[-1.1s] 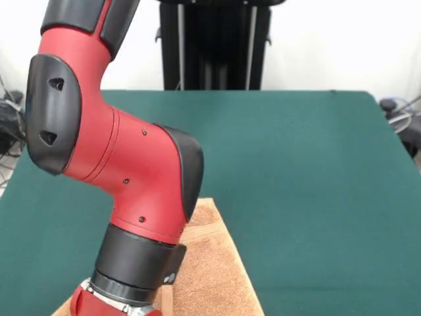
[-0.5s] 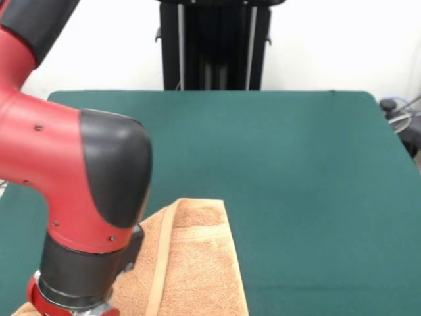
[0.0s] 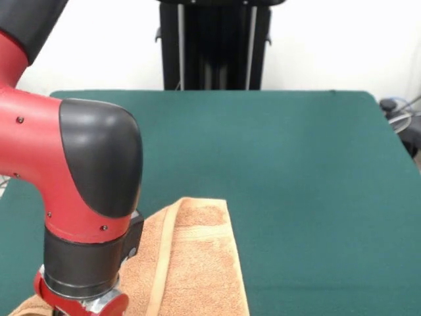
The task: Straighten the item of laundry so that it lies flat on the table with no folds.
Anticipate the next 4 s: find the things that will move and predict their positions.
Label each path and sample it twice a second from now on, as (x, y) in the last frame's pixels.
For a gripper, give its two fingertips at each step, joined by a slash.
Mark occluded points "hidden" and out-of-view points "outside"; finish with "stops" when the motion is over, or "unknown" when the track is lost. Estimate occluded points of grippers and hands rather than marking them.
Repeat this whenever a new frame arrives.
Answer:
orange towel: (151, 290) (155, 287) (164, 283) (172, 279) (179, 276) (188, 271) (203, 264) (213, 259) (213, 259)
gripper: outside outside outside outside/(107, 312) outside/(114, 306) (148, 310)/(128, 293) (170, 291)/(150, 274) (183, 281)/(164, 264) (182, 281)/(164, 264)

